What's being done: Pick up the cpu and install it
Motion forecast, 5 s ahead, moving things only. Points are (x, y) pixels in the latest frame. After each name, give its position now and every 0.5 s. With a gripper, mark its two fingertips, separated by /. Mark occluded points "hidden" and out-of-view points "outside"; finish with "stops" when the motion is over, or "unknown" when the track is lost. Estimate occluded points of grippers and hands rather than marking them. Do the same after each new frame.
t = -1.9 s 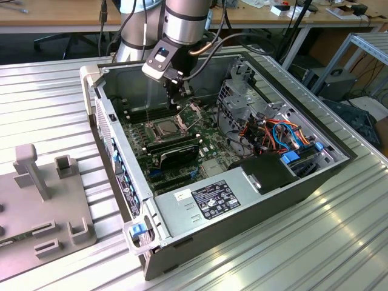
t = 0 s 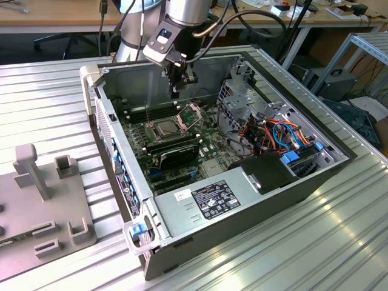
gripper: (174, 97)/(174, 97) (175, 93)/(175, 93) (175, 92)/(175, 91) (175, 91)/(175, 91) (175, 91)/(175, 91) (177, 91)/(177, 91) (186, 90)/(186, 90) (195, 90)/(195, 89) (203, 91)/(203, 91) (207, 91)/(207, 91) (207, 93)/(207, 93)

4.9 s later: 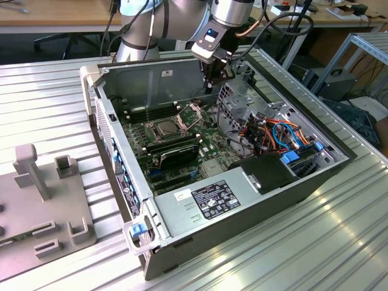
gripper: (207, 92)/(207, 92) (207, 96)/(207, 95) (207, 98)/(207, 98) stops

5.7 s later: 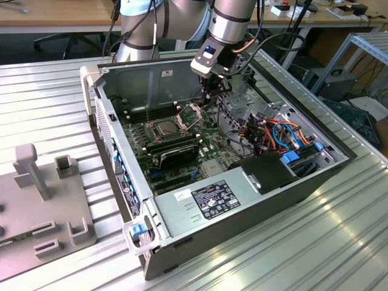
gripper: (206, 102)/(206, 102) (206, 102)/(206, 102) (206, 102)/(206, 102) (206, 102)/(206, 102) (205, 105)/(205, 105) (205, 107)/(205, 107) (205, 109)/(205, 108) (205, 109)/(205, 108) (205, 109)/(205, 108) (203, 109)/(203, 109) (201, 109)/(201, 109)

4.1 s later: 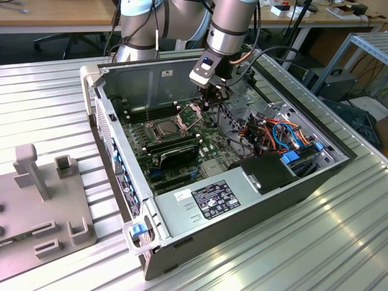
metal CPU socket retention frame: (189, 117) (188, 117) (188, 116) (187, 116) (187, 116) (185, 116) (183, 115) (178, 118) (169, 126) stops
gripper: (205, 109)/(204, 109) (203, 109)/(203, 109) (200, 110)/(200, 109) (200, 110)/(200, 109) (199, 110)/(199, 110) (195, 111)/(195, 111) (190, 112)/(190, 112) (185, 113)/(185, 113) (180, 114)/(180, 114) stops

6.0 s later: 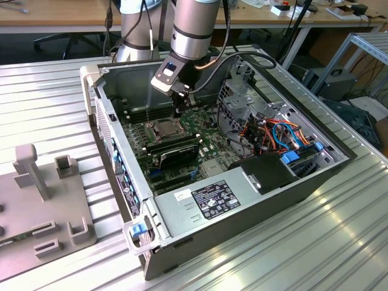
gripper: (177, 115)/(177, 115) (175, 116)/(175, 116) (168, 119)/(168, 119) (163, 121)/(162, 121) (158, 124)/(158, 124) (157, 126)/(157, 125) stops

